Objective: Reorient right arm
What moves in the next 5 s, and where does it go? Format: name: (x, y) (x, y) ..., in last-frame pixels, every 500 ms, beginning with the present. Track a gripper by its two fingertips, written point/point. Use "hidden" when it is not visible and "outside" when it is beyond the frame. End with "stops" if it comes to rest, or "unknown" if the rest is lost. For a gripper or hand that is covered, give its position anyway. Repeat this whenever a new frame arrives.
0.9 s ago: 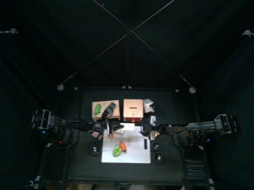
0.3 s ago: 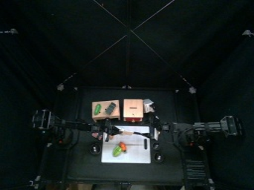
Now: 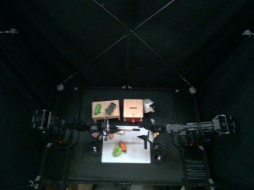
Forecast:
toy knife with black handle: (129, 130) (128, 132) (125, 132) (119, 131) (114, 129) (112, 129) (111, 128) (110, 126) stops
orange toy carrot: (123, 146) (123, 146) (123, 146) (123, 146) (123, 146) (122, 147) (123, 147) (124, 146) (124, 145) (127, 142) (131, 140)
left gripper: (121, 130)/(120, 129) (120, 133)/(120, 131) (117, 133)/(117, 131) (112, 131)/(111, 129) (107, 129)/(106, 127) (106, 129)/(104, 127) (105, 128)/(103, 126) (103, 127)/(102, 125) stops
right gripper: (137, 136)/(138, 126) (136, 137)/(137, 128) (132, 140)/(134, 131) (128, 144)/(130, 136) (123, 149)/(126, 141) (122, 148)/(127, 144) (122, 147)/(127, 144) (122, 147)/(127, 145) (123, 147)/(127, 145) (126, 145)/(130, 143) (129, 142)/(133, 140)

